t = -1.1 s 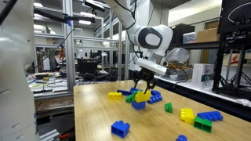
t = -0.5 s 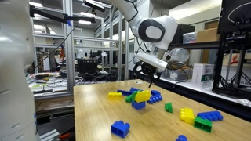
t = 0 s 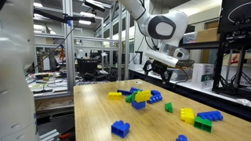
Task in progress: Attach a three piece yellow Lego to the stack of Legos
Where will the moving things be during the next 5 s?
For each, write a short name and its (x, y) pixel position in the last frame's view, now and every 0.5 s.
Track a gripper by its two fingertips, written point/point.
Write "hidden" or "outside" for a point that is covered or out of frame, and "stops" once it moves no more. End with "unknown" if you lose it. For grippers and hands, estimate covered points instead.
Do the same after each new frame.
gripper: (161, 86)/(146, 79) (167, 86)/(154, 80) (161, 90)/(150, 84) (156, 95)/(146, 88) (155, 98)/(145, 91) (153, 99)/(144, 94) (149, 100)/(145, 97) (150, 99)/(146, 98) (152, 98)/(148, 97) (153, 99)/(147, 97) (155, 98)/(144, 95)

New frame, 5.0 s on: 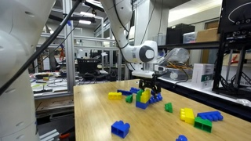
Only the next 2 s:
gripper: (155, 98)/(144, 95) (153, 89)/(142, 86) (151, 78)/(140, 75) (149, 71)/(136, 66) (144, 69)/(130, 63)

